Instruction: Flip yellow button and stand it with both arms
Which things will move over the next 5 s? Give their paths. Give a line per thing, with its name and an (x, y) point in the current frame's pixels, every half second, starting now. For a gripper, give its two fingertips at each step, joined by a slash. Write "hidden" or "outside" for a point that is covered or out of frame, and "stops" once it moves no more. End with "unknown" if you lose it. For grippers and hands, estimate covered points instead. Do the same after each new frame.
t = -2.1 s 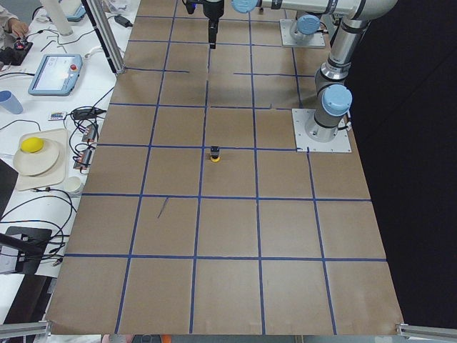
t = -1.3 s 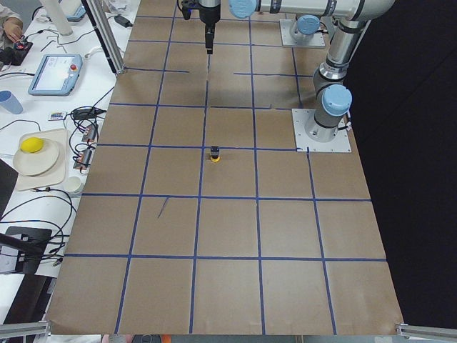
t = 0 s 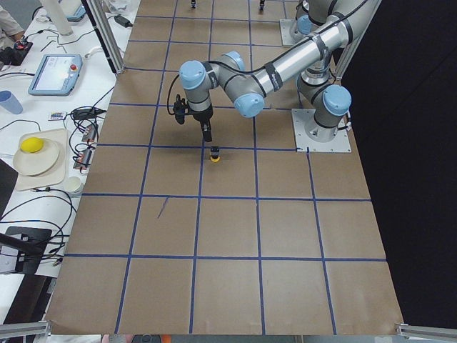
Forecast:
yellow button with black body: (215, 154) (215, 154) (215, 154) (215, 154) (214, 150) (212, 140) (210, 129) hidden hidden hidden hidden
robot's left gripper: (210, 141)/(207, 123) (215, 159)/(213, 142) (215, 163)/(215, 146) (214, 162)/(215, 146) (214, 160)/(215, 147) (214, 155)/(214, 148) (210, 129)/(210, 122) (205, 83)/(206, 76) (210, 39)/(210, 32) (216, 14)/(216, 6) (218, 5)/outside

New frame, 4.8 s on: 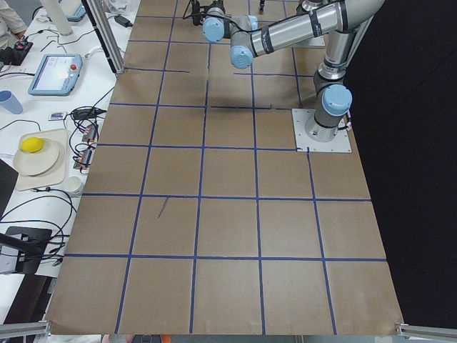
robot's left gripper: (218, 8)/outside (218, 0)/outside outside outside outside outside outside outside (222, 0)/outside (219, 10)/outside (211, 29)/(209, 7)

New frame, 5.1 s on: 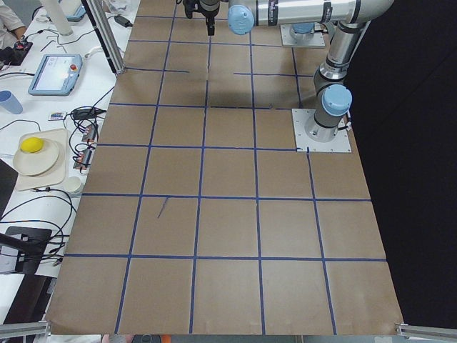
robot's left gripper: (210, 33)/(208, 12) (215, 44)/(213, 27) (215, 48)/(215, 33) stops
robot's right gripper: outside outside outside outside outside outside outside (220, 1)/outside (221, 3)/outside stops

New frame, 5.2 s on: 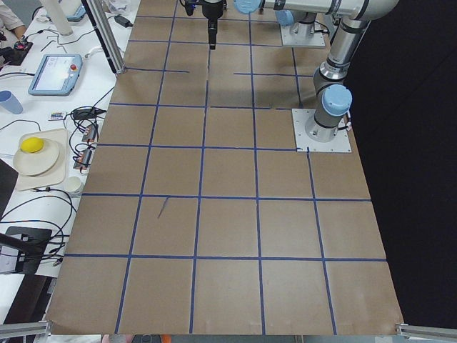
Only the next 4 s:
robot's right gripper: (223, 4)/(222, 1) (223, 4)/outside outside outside outside outside outside outside outside

